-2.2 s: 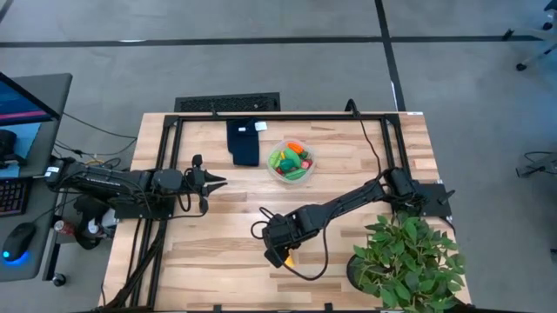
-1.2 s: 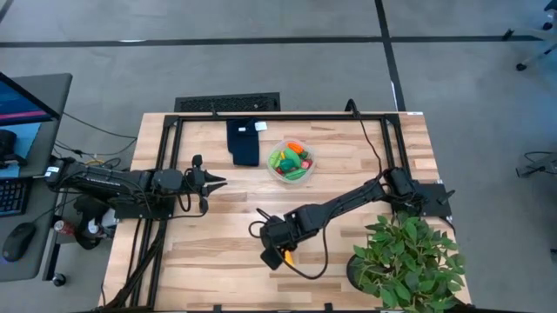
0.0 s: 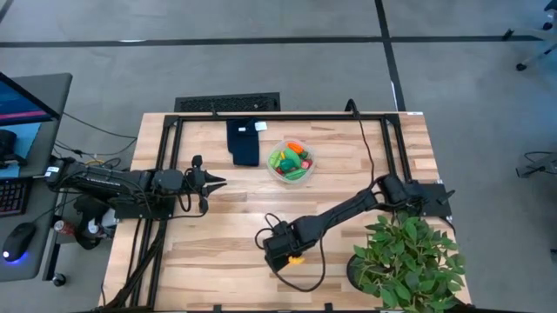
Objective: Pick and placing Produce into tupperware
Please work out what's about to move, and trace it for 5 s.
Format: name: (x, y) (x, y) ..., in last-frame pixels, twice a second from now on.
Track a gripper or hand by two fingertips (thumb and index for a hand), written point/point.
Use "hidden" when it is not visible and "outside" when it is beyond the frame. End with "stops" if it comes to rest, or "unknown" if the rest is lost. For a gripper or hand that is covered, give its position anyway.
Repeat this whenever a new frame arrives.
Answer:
yellow toy banana: (292, 258) (292, 261) (294, 259) (296, 258) (297, 257) (297, 256) hidden hidden hidden (286, 157) (286, 148)
robot's right gripper: (283, 259)/(293, 251) (282, 261)/(292, 252) (287, 259)/(297, 250) (289, 258)/(295, 251) (288, 258)/(295, 251) (289, 256)/(294, 249) (286, 246)/(291, 238) (289, 222)/(295, 214) (291, 195)/(297, 187) (290, 170)/(296, 163) (288, 153)/(294, 146)

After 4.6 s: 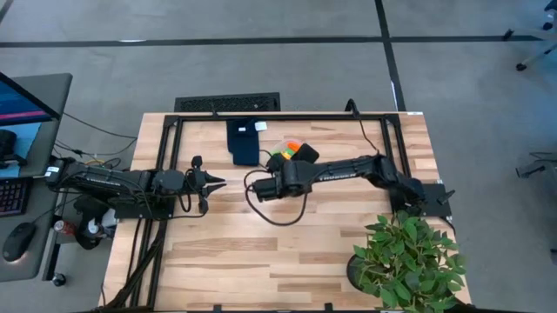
yellow toy banana: (286, 157) (286, 146) (288, 146) (290, 145) hidden hidden (293, 143) stops
robot's right gripper: (290, 166)/(296, 159) (288, 151)/(294, 144) (288, 147)/(294, 140) (291, 149)/(297, 143) (288, 151)/(294, 145) (287, 153)/(295, 145) (286, 158)/(294, 148) (287, 156)/(294, 146) (287, 160)/(293, 149) (271, 186)/(273, 171) (303, 157)/(308, 141)

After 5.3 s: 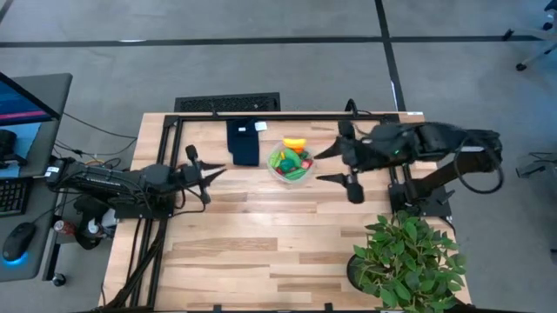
robot's left gripper: (226, 166)/(227, 169) (207, 155)/(208, 158) (201, 152)/(202, 155) (196, 150)/(197, 154) (197, 154)/(197, 157) (198, 157)/(199, 160) (205, 166)/(205, 169) (205, 166)/(206, 169) (198, 161)/(199, 165) (208, 162)/(208, 165) (212, 176)/(212, 179)
robot's right gripper: (317, 175)/(315, 158) (332, 179)/(323, 162) (334, 145)/(331, 128) (333, 147)/(333, 132) (335, 156)/(335, 141) (339, 167)/(339, 154) (337, 178)/(337, 164) (338, 175)/(338, 163) (340, 175)/(340, 162) (342, 179)/(342, 166) (341, 181)/(341, 168)

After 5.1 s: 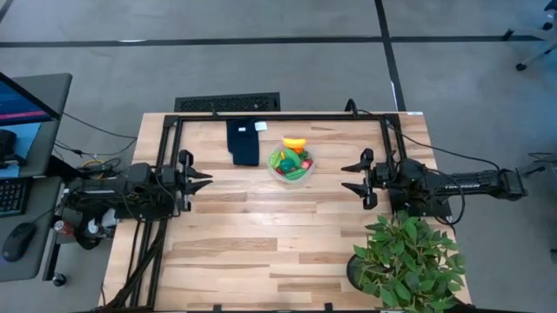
robot's right gripper: (341, 183)/(341, 169) (342, 184)/(341, 171) (343, 186)/(342, 172) (347, 191)/(346, 177) (344, 194)/(342, 180) (350, 188)/(350, 174) (347, 186)/(348, 173) (349, 199)/(346, 186) stops

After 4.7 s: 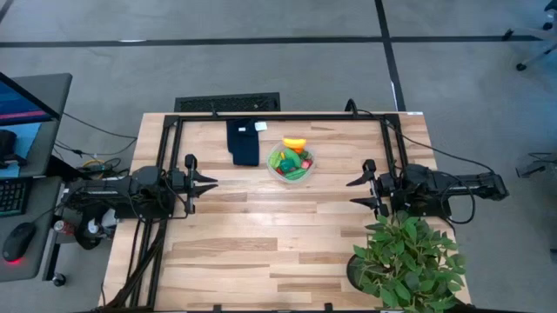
human hand: outside outside outside outside outside outside (0, 264)/(6, 251) (1, 246)/(14, 233) stops

